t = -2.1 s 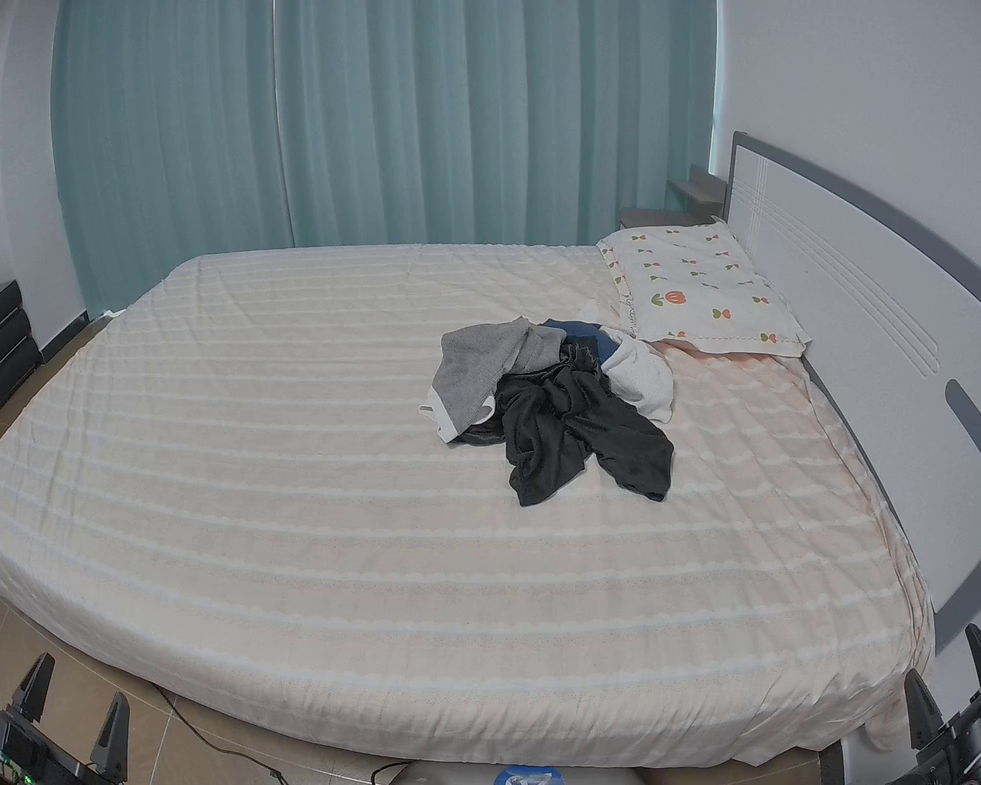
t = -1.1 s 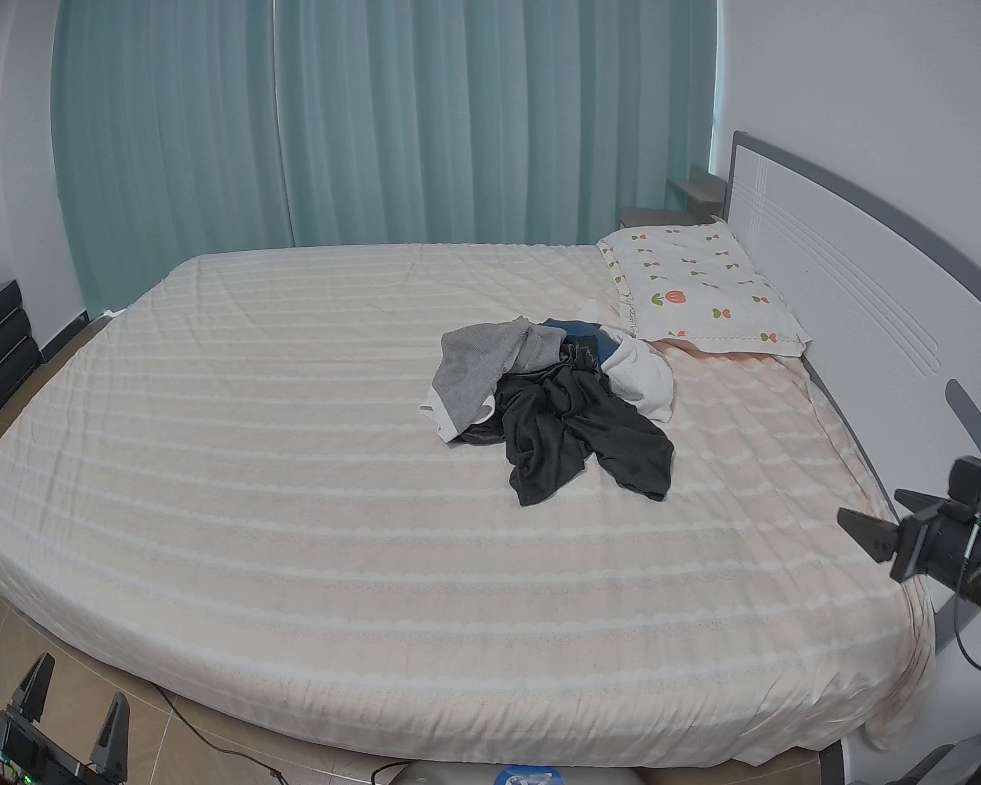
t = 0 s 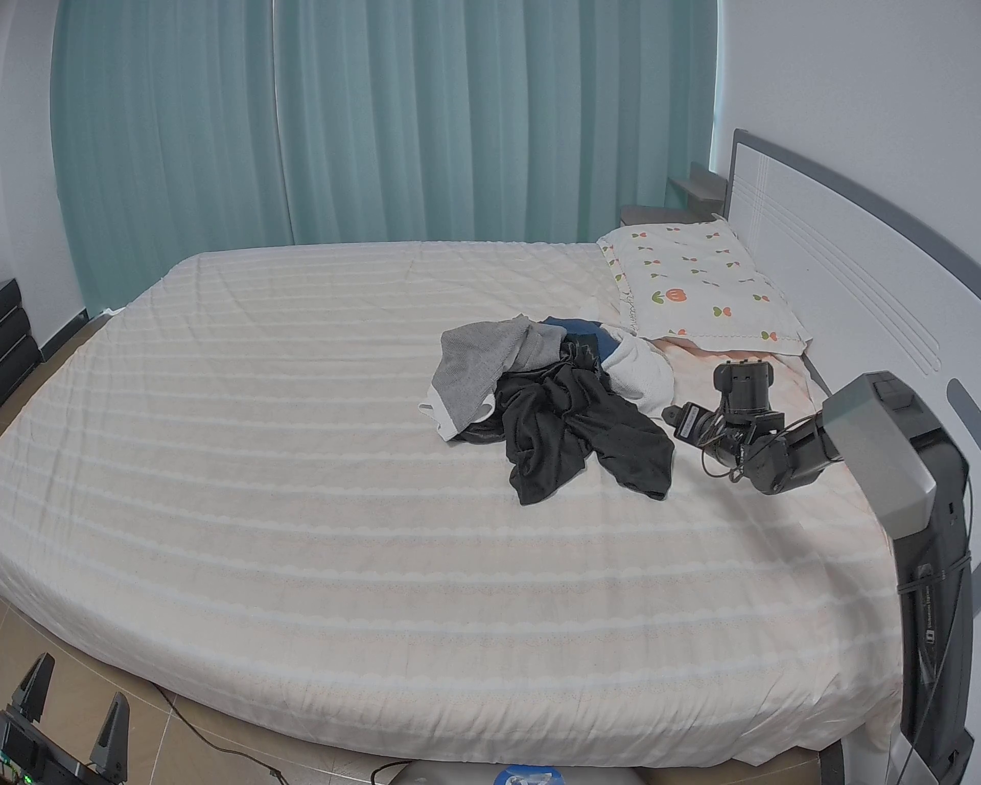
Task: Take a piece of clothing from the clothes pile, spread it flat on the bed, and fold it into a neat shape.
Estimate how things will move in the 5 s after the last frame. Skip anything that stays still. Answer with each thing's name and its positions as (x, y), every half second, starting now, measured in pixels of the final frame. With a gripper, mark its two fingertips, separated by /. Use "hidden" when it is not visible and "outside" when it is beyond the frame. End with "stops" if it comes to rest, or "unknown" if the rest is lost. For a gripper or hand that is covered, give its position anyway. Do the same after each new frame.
black T-shirt: (576, 426) (576, 426) (576, 426) (580, 426) (583, 427) (583, 429) (582, 429) (580, 429) (583, 434) (605, 466) (616, 482)
robot's right gripper: (669, 412)/(719, 436) (652, 446)/(694, 479) (627, 453)/(668, 482) (665, 473)/(668, 474) (686, 466)/(690, 467) (651, 451)/(698, 466) (645, 446)/(687, 459) (662, 447)/(665, 447) (677, 472)/(679, 473) (685, 503)/(688, 505) (672, 490)/(673, 492)

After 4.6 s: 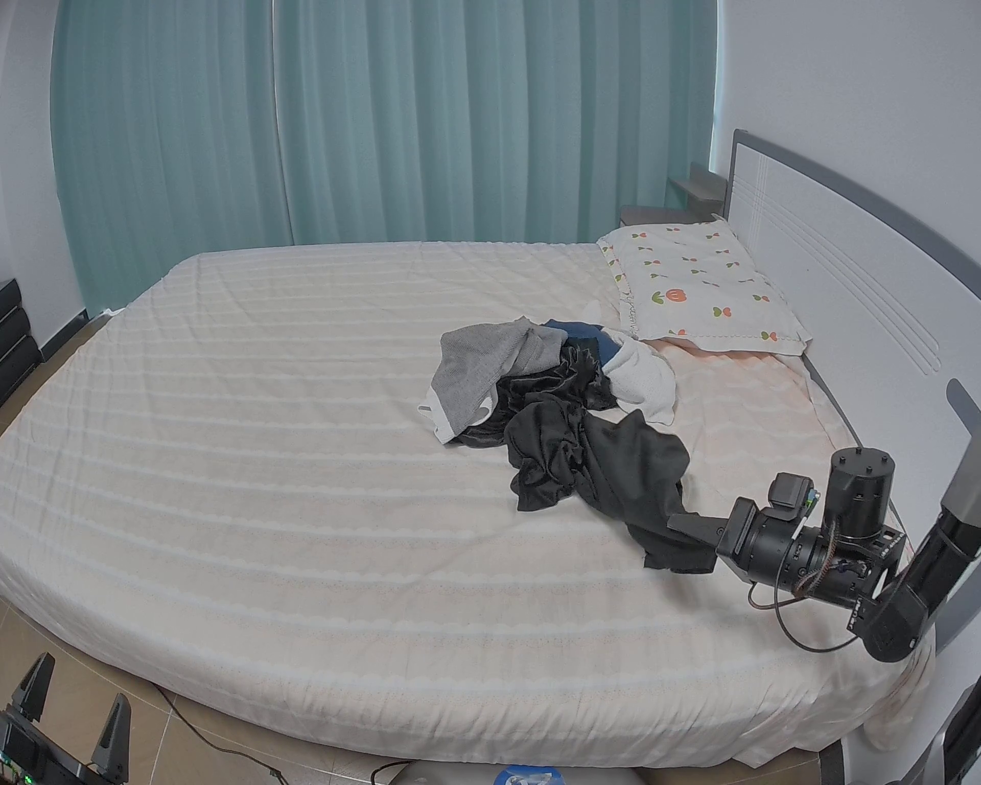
black T-shirt: (610, 474) (617, 484) (623, 493) (623, 498) (623, 503) (625, 509) (641, 523) (656, 537) (688, 564) (681, 581) (650, 582)
robot's left gripper: (50, 655)/(121, 695) (62, 658)/(134, 700) (46, 610)/(114, 666) (153, 549)/(225, 599) (330, 523)/(413, 555) (462, 517)/(544, 541) (490, 544)/(571, 568) (510, 521)/(591, 536) (495, 547)/(568, 536) (523, 555)/(557, 545) (529, 508)/(533, 506)
robot's right gripper: (679, 512)/(681, 514) (680, 481)/(681, 483) (698, 477)/(699, 479) (697, 488)/(698, 490) (688, 498)/(689, 500) (695, 498)/(695, 500) (705, 497)/(705, 498) (726, 500)/(724, 500) (831, 469)/(825, 469) (763, 477)/(760, 478) (734, 474)/(733, 476)

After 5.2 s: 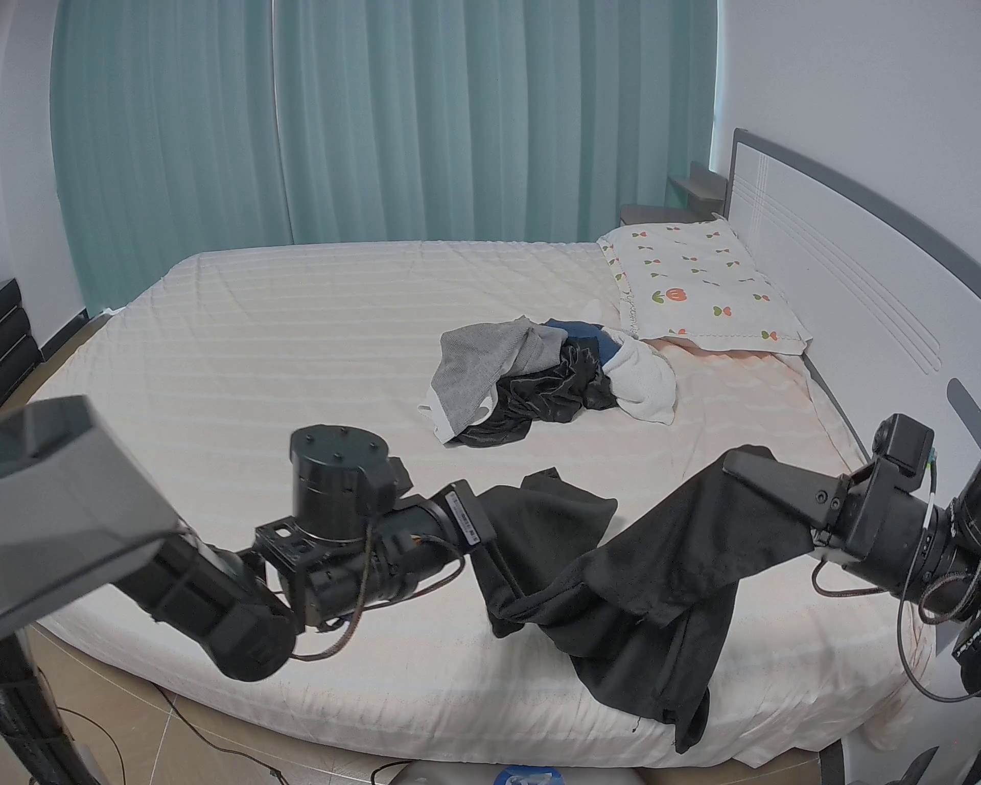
black T-shirt: (638, 581) (596, 548) (566, 548) (552, 563) (552, 566) (552, 569) (551, 563) (548, 549) (547, 542) stops
robot's left gripper: (497, 505)/(501, 503) (401, 477)/(405, 474) (383, 505)/(386, 502) (369, 507)/(372, 504) (384, 532)/(388, 529) (375, 526)/(379, 523) (361, 512)/(365, 509) (356, 503)/(360, 500) (351, 500)/(355, 497) (352, 500)/(356, 497) (355, 507)/(359, 504)
robot's right gripper: (738, 450)/(737, 452) (740, 342)/(742, 346) (737, 383)/(739, 386) (721, 415)/(724, 418) (714, 433)/(717, 436) (713, 435)/(716, 438) (715, 431)/(718, 434) (722, 413)/(725, 416) (725, 409)/(728, 412) (733, 391)/(735, 394) (737, 391)/(739, 394)

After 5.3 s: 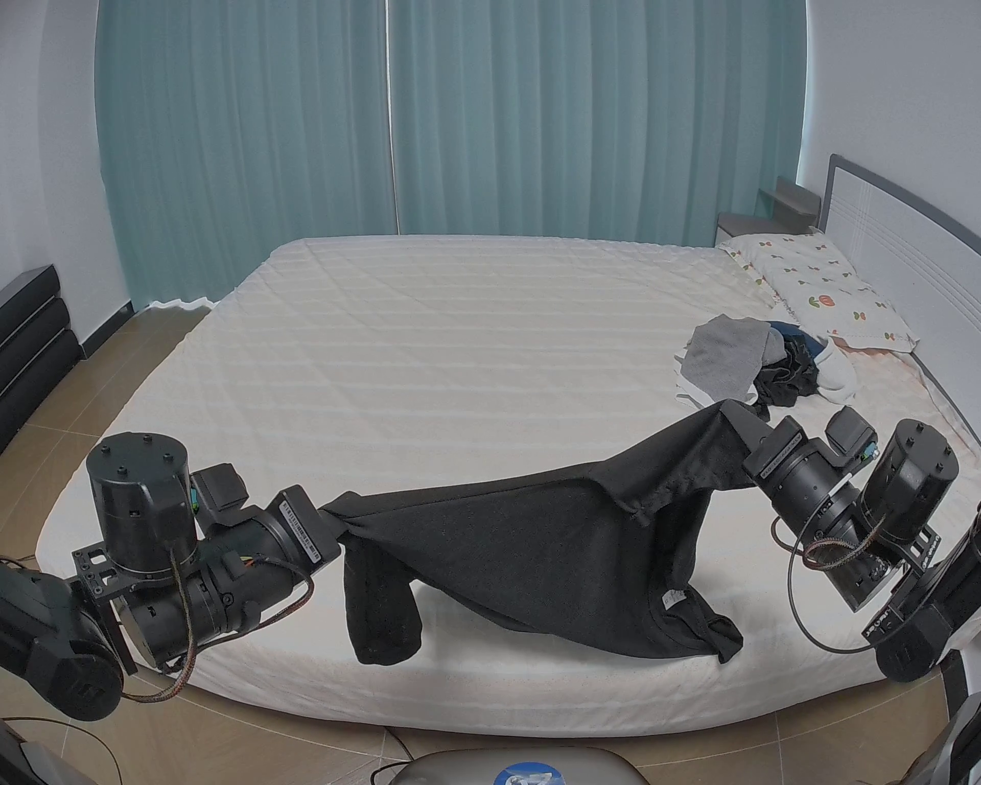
black T-shirt: (546, 544) (555, 527) (559, 477) (583, 451) (583, 458) (578, 493) (569, 537) (566, 580) stops
robot's left gripper: (360, 511)/(363, 508) (365, 506)/(369, 503) (345, 449)/(349, 445) (361, 395)/(365, 390) (400, 373)/(403, 368) (415, 370)/(418, 366) (432, 394)/(435, 391) (415, 455)/(465, 406) (385, 478)/(435, 432) (364, 548)/(415, 498) (369, 612)/(421, 559)
robot's right gripper: (735, 400)/(738, 403) (751, 385)/(753, 388) (807, 271)/(808, 275) (818, 160)/(821, 164) (776, 208)/(779, 211) (758, 225)/(761, 228) (731, 301)/(734, 303) (687, 354)/(732, 384) (683, 424)/(729, 449) (700, 469)/(740, 499) (715, 560)/(754, 588)

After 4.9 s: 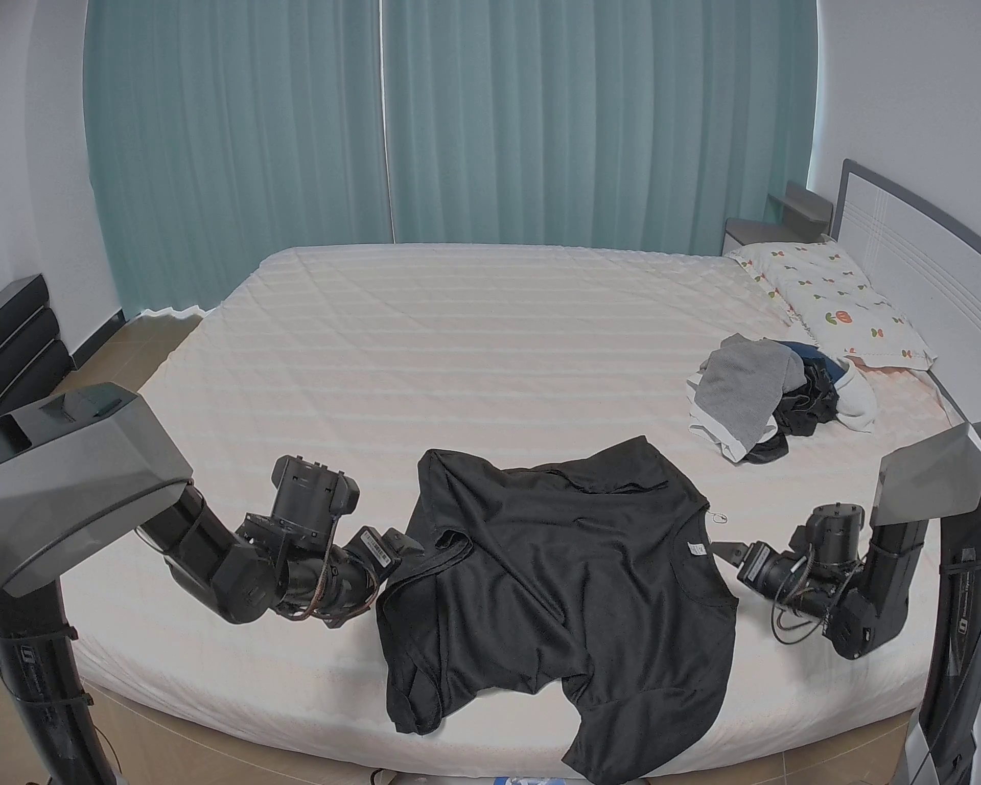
black T-shirt: (566, 589) (567, 584) (568, 579) (569, 573) (558, 576) (548, 578) (540, 580) (550, 580) (559, 580) stops
robot's left gripper: (367, 602)/(418, 549) (374, 642)/(430, 595) (378, 619)/(437, 579) (386, 622)/(440, 591) (376, 608)/(380, 606) (339, 596)/(342, 594) (321, 586)/(324, 583) (316, 602)/(319, 600) (311, 630)/(314, 629) (307, 629)/(333, 615) (288, 612)/(343, 576)
robot's right gripper: (714, 541)/(753, 571) (720, 592)/(756, 616) (713, 601)/(749, 625) (709, 605)/(746, 628) (708, 607)/(745, 629) (704, 613)/(742, 634) (690, 609)/(728, 625) (749, 613)/(752, 613) (787, 599)/(789, 600) (765, 600)/(785, 604) (775, 547)/(812, 572)

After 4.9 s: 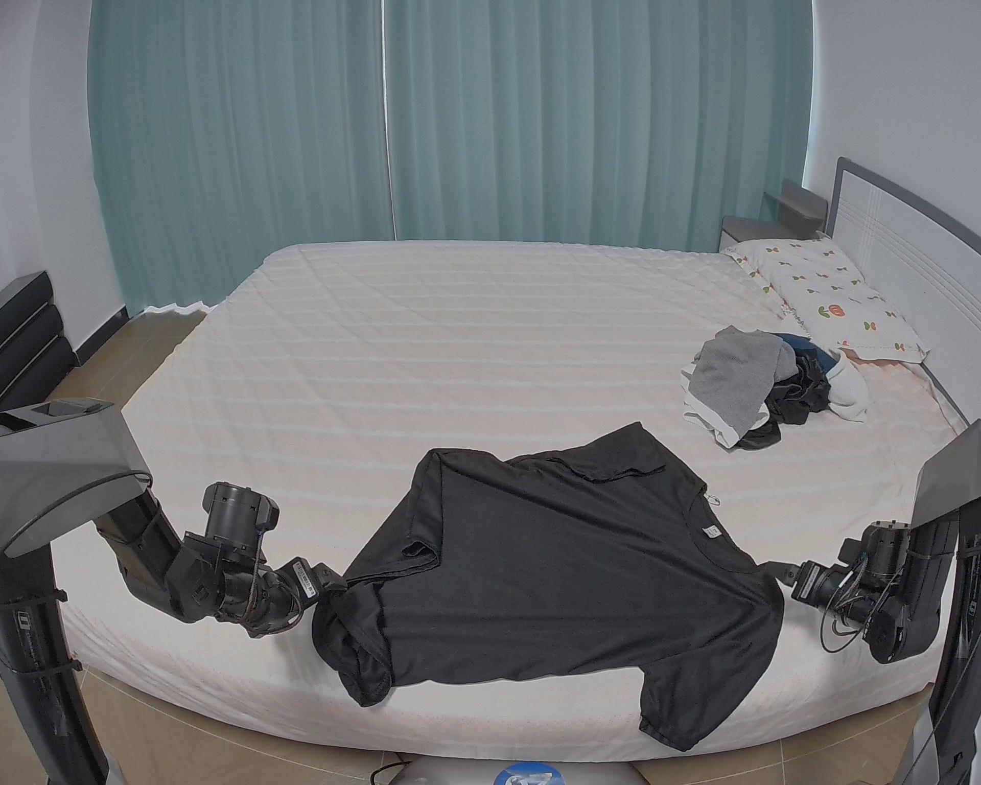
black T-shirt: (559, 581) (559, 581) (526, 586) (526, 587) (526, 587) (526, 587) (525, 586) (516, 581) (506, 575) stops
robot's left gripper: (288, 619)/(343, 584) (301, 596)/(353, 555) (314, 579)/(359, 528) (348, 558)/(392, 505) (361, 556)/(405, 507) (360, 559)/(409, 517) (369, 520)/(372, 517) (309, 461)/(311, 459) (290, 415)/(292, 412) (278, 419)/(280, 416) (263, 446)/(289, 399)
robot's right gripper: (771, 562)/(812, 579) (767, 510)/(794, 548) (746, 516)/(773, 555) (724, 534)/(746, 579) (718, 542)/(741, 586) (717, 544)/(740, 588) (717, 546)/(740, 590) (714, 551)/(739, 593) stops

